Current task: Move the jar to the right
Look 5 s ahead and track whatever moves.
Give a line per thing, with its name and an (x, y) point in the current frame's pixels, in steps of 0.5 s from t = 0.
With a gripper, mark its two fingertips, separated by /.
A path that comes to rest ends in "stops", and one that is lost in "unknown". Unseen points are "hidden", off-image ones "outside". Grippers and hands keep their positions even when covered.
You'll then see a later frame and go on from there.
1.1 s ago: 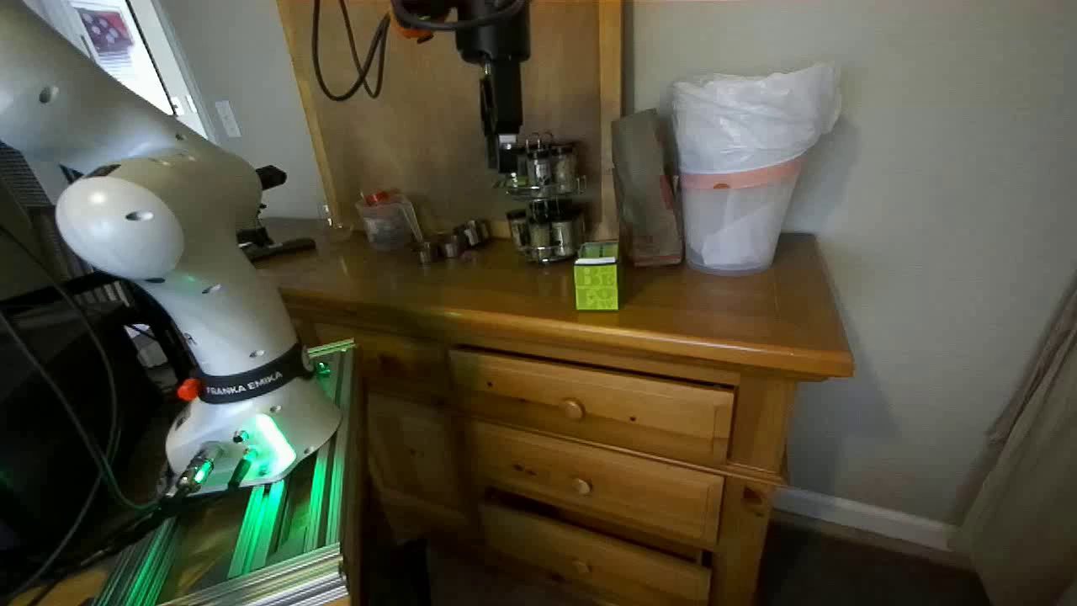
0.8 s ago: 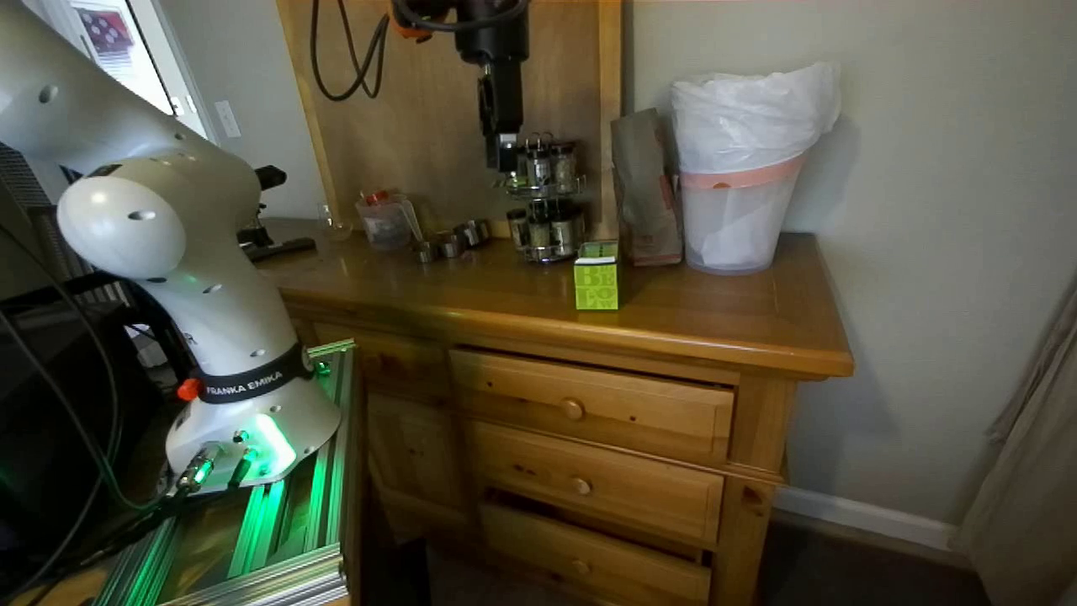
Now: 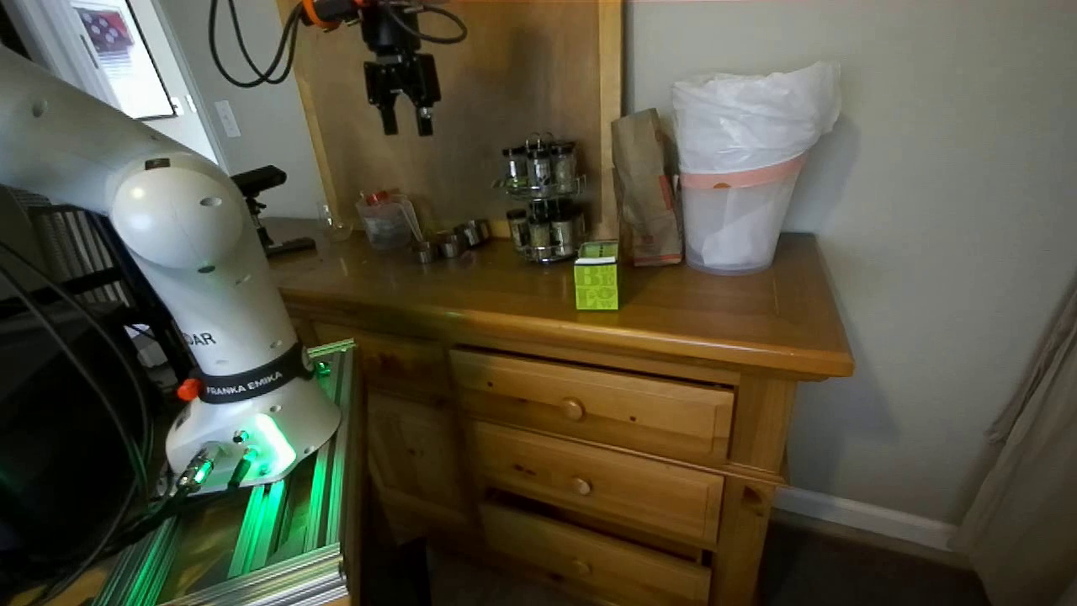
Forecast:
black two-finger gripper: (390, 133)/(426, 135) (336, 125)/(380, 127) (333, 131)/(382, 133) (326, 157)/(372, 155) (330, 163)/(377, 163) (345, 168)/(388, 163) (361, 178)/(398, 166) (367, 188)/(401, 176) (374, 199)/(405, 189) (380, 205)/(407, 195) (385, 207)/(409, 197)

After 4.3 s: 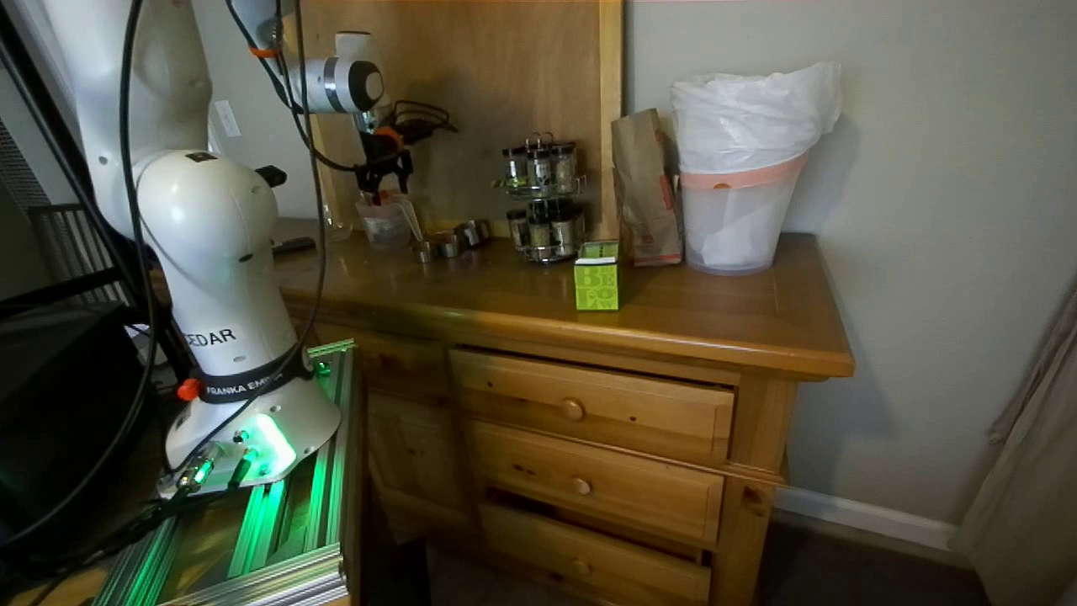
clear plastic jar with red lid: (385, 222) (385, 222) (385, 222) (385, 222) (382, 219) (376, 209) (376, 203) (377, 203) (392, 212) (415, 211) (437, 219)
black two-finger gripper: (377, 204)/(406, 194) (383, 206)/(408, 196) (388, 208)/(410, 198) (394, 210)/(412, 200) (395, 207)/(404, 200) (389, 199)/(398, 192) (387, 194)/(397, 187) (381, 194)/(395, 188) (380, 201)/(398, 198) (396, 200)/(413, 195) (413, 206)/(429, 202)

